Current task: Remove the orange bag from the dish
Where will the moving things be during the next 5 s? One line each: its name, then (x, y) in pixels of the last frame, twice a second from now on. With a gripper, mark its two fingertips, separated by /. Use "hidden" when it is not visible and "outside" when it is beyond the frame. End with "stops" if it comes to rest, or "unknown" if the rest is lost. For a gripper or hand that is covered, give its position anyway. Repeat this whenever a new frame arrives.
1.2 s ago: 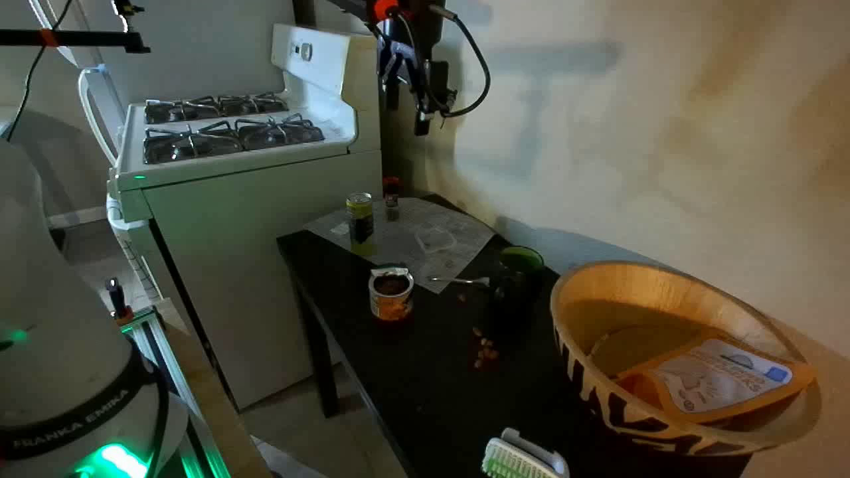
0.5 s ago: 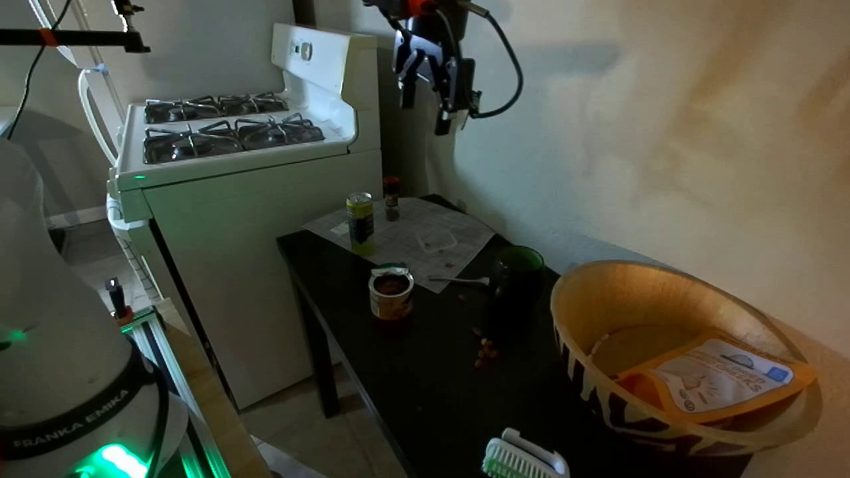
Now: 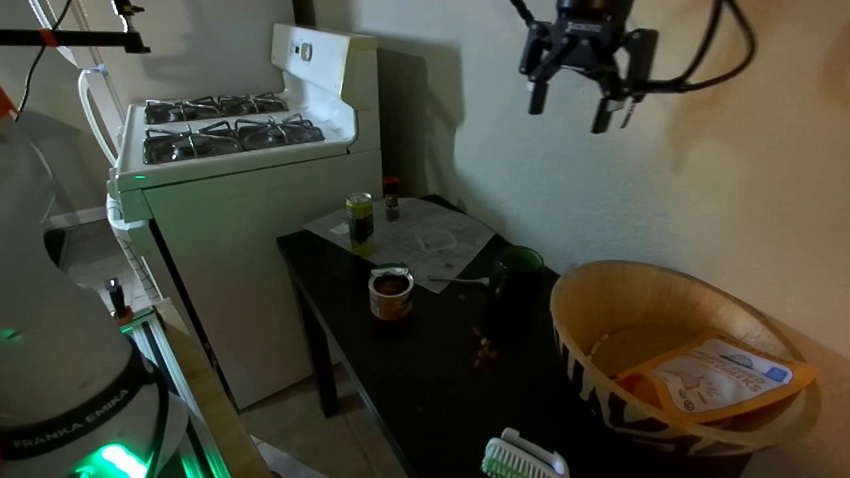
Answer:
gripper: (595, 132)/(537, 115) (749, 150)/(667, 137) (786, 167)/(687, 154) outside/(737, 289) (822, 396)/(715, 327) outside/(734, 351) outside/(741, 343) outside/(797, 328) outside/(774, 359) (829, 367)/(767, 332) (829, 360)/(766, 326)

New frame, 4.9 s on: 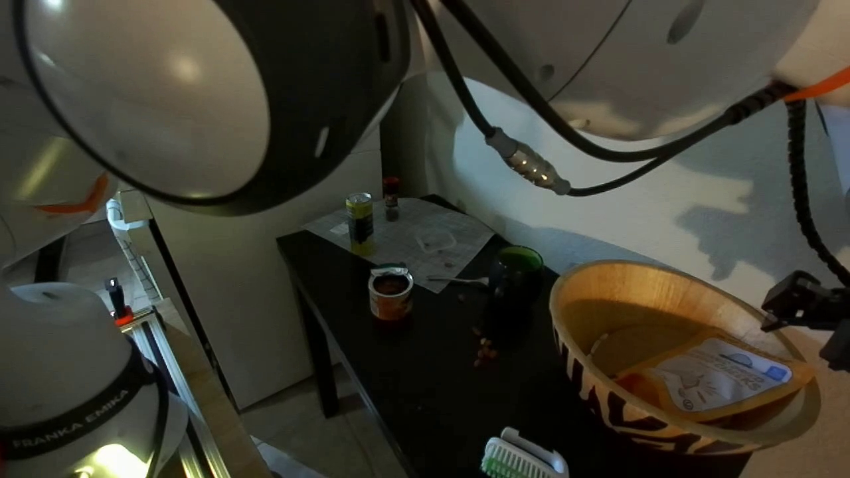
orange snack bag with white label: (711, 377) (710, 377) (707, 375) (696, 365) (668, 337) (597, 246) (547, 197) (515, 186) (500, 188) (490, 195) (480, 226)
gripper: (829, 360)/(766, 326) (825, 364)/(761, 329) (805, 366)/(764, 343) (785, 357)/(783, 357) (745, 293)/(744, 293) (669, 154)/(668, 153) (542, 99)/(541, 99) (510, 102)/(509, 102) (523, 136)/(523, 135) (507, 144)/(506, 144) (492, 167)/(482, 163)

